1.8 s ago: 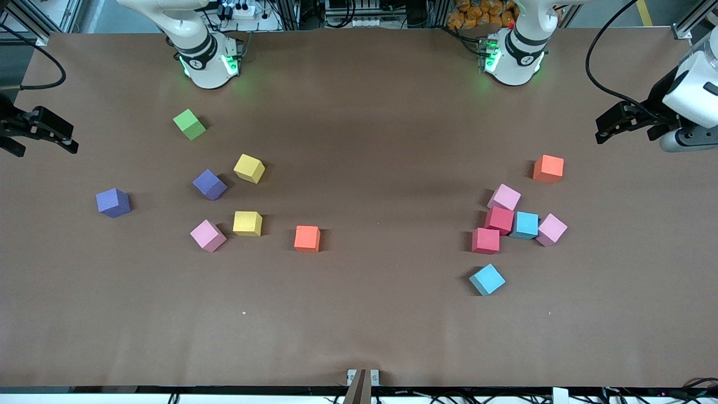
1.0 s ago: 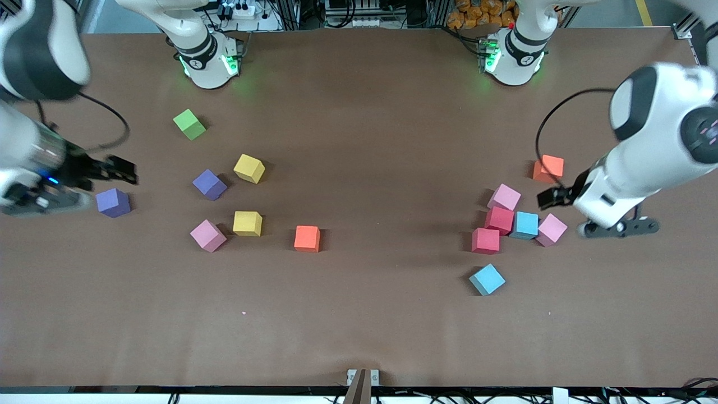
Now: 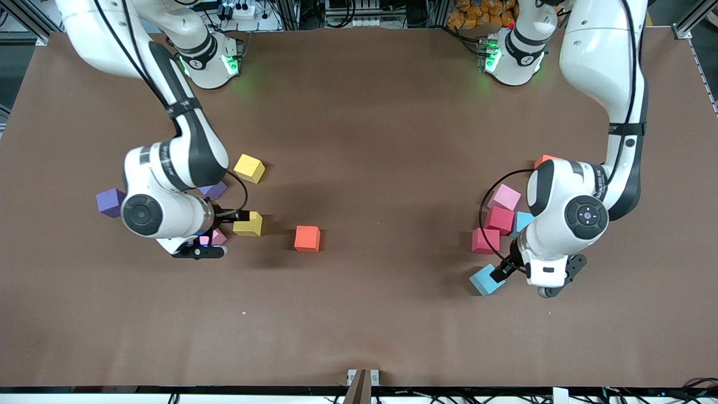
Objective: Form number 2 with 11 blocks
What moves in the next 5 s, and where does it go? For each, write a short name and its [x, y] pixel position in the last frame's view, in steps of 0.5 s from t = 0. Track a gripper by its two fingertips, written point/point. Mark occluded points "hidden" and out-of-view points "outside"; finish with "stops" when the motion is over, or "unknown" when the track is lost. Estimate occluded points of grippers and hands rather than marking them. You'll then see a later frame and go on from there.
light blue cube: [487, 279] [487, 279] [487, 279] [487, 279] [480, 279] hidden hidden hidden hidden hidden [360, 129]
yellow cube: [248, 223] [248, 223] [248, 223] [248, 223] [248, 223] [248, 223] [248, 223] [248, 223] [249, 219] [250, 208] [254, 194]
robot's left gripper: [497, 274]/[519, 252] [493, 287]/[516, 266] [485, 293]/[508, 273] [481, 292]/[503, 272] [478, 286]/[492, 274] [426, 269]/[441, 261] [368, 194]/[385, 189] [353, 145]/[369, 141] [349, 128]/[364, 126] [351, 125]/[366, 124] [350, 130]/[369, 130]
robot's right gripper: [212, 216]/[243, 216] [231, 219]/[261, 220] [225, 221]/[255, 222] [228, 224]/[257, 226] [229, 225]/[258, 226] [230, 226]/[259, 227] [231, 227]/[260, 228] [231, 227]/[259, 228] [236, 226]/[255, 227] [235, 218]/[254, 218] [243, 194]/[263, 193]

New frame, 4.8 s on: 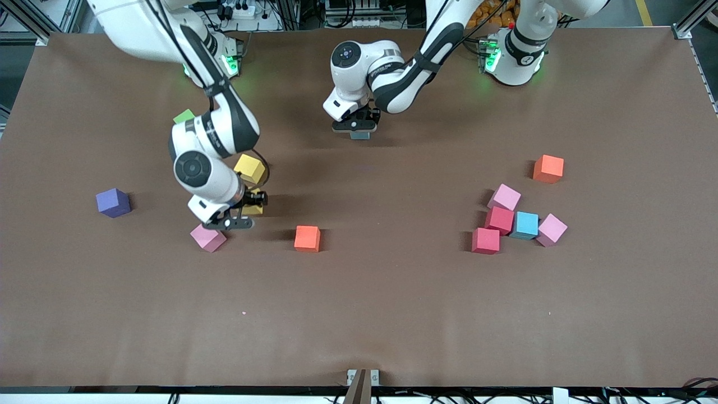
yellow cube: [251, 202] [257, 186] [281, 175] [299, 160] [317, 145] [329, 136] [332, 133] [336, 131] [339, 130] stops
crimson cube: [486, 240] [486, 240] [486, 240] [486, 240] [486, 240] [486, 240] [486, 240] [486, 240] [482, 238] [476, 234] [469, 230]
robot's left gripper: [351, 128]/[367, 127] [344, 133]/[371, 132] [353, 137]/[384, 132] [412, 188]/[443, 180] [442, 218]/[475, 217] [457, 233]/[490, 232] [466, 238]/[498, 240] [474, 241]/[505, 244] [470, 240]/[501, 241] [478, 241]/[500, 241] [461, 231]/[479, 228]
robot's right gripper: [240, 205]/[260, 204] [246, 188]/[266, 189] [269, 171]/[286, 181] [289, 158]/[299, 172] [313, 140]/[318, 156] [324, 132]/[326, 148] [330, 128]/[331, 143] [334, 127]/[334, 142] [336, 126]/[337, 140] stops

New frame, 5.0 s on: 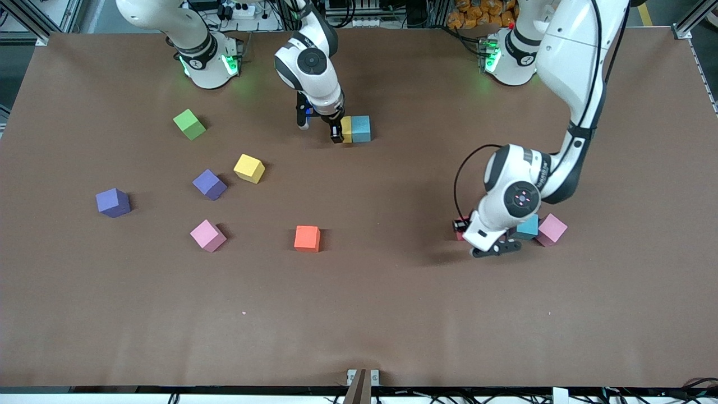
crimson cube: [469, 230] [439, 202] [415, 176] [405, 160] [398, 147] [392, 138] [386, 131] stops
robot's left gripper: [459, 229]/[477, 225] [434, 202]/[450, 193] [410, 179]/[419, 164] [403, 166]/[407, 149] [395, 154]/[394, 137] [393, 141]/[391, 125] [386, 138]/[386, 123] [383, 138]/[383, 123] [381, 138]/[380, 122] [379, 138]/[379, 123] [378, 141]/[378, 116]
robot's right gripper: [340, 125]/[341, 140] [341, 118]/[342, 141] [342, 113]/[343, 138] [327, 114]/[330, 140] [294, 148]/[303, 174] [284, 192]/[306, 213] [281, 222]/[311, 226] [288, 234]/[317, 237] [294, 234]/[323, 237] stops

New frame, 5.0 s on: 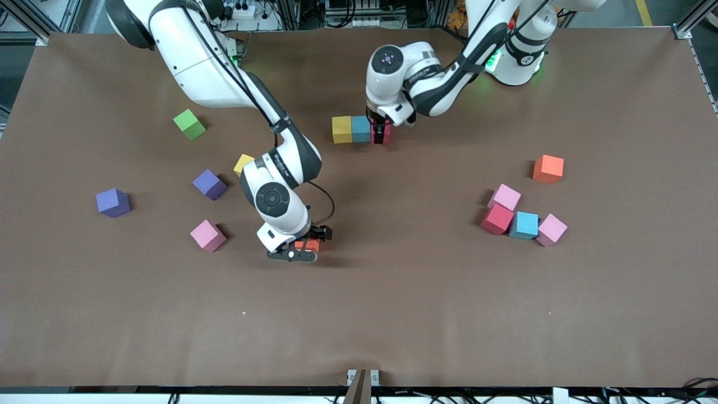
orange cube: [307, 238] [307, 238] [325, 225] [336, 208] [347, 191] [326, 205] [305, 219] [284, 232] [279, 236] stops
robot's left gripper: [377, 140]/[377, 115] [374, 135]/[382, 107] [396, 147]/[422, 127] [396, 147]/[422, 127] [397, 147]/[424, 129] [399, 148]/[427, 131] [399, 148]/[427, 131] [403, 149]/[432, 135] [406, 151]/[437, 139] [423, 149]/[456, 141] [428, 148]/[460, 140]
robot's right gripper: [294, 237]/[323, 239] [298, 242]/[316, 242] [327, 226]/[345, 224] [361, 188]/[379, 187] [334, 195]/[352, 195] [293, 222]/[312, 223] [272, 233]/[291, 234] [270, 235]/[289, 234] stops

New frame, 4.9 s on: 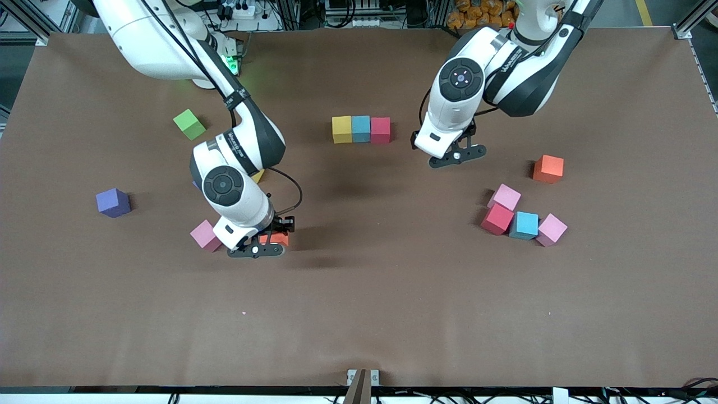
orange cube: [276, 233] [275, 235] [273, 237] [271, 239] [272, 237] [272, 238] [274, 237] [294, 224] [341, 190] [374, 162] [380, 154]
robot's left gripper: [423, 148]/[456, 139] [460, 155]/[494, 149] [505, 158]/[539, 158] [538, 154]/[569, 159] [542, 153]/[572, 158] [539, 160]/[568, 165] [541, 163]/[569, 168] [539, 163]/[567, 168] [543, 165]/[562, 168] [546, 165]/[563, 167] [531, 161]/[549, 163]
robot's right gripper: [266, 234]/[285, 233] [265, 235]/[284, 234] [263, 236]/[283, 235] [260, 239]/[280, 238] [262, 238]/[282, 236] [261, 238]/[281, 237] [262, 238]/[282, 236] [281, 227]/[300, 224] [332, 193]/[351, 191] [366, 165]/[383, 164] [369, 156]/[386, 155]

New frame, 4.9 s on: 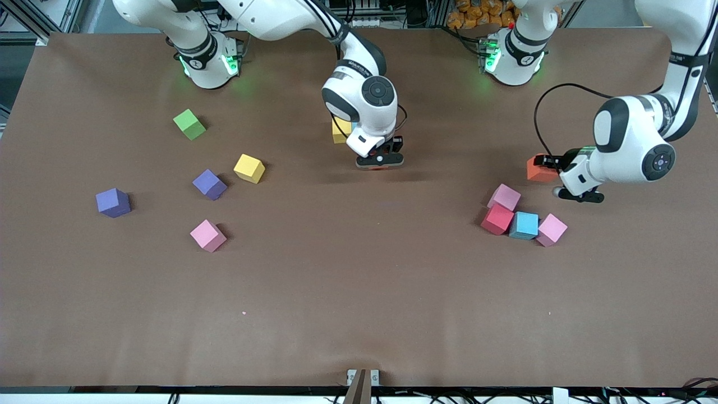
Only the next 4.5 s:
orange cube: [543, 167] [523, 165] [512, 164] [496, 164] [476, 164] [468, 164] [453, 163] [423, 166] [407, 169] [391, 171]
robot's left gripper: [536, 163]/[553, 165] [515, 160]/[534, 161] [504, 159]/[522, 160] [487, 159]/[506, 158] [464, 160]/[482, 157] [463, 160]/[481, 157] [450, 160]/[468, 155] [413, 162]/[432, 157] [397, 177]/[415, 174] [377, 165]/[395, 165]
robot's right gripper: [369, 156]/[386, 155] [371, 151]/[388, 150] [373, 147]/[390, 146] [373, 148]/[390, 147] [373, 148]/[389, 147] [368, 147]/[395, 145] [350, 154]/[381, 155] [277, 207]/[308, 211] [225, 231]/[257, 227] [195, 239]/[225, 229]

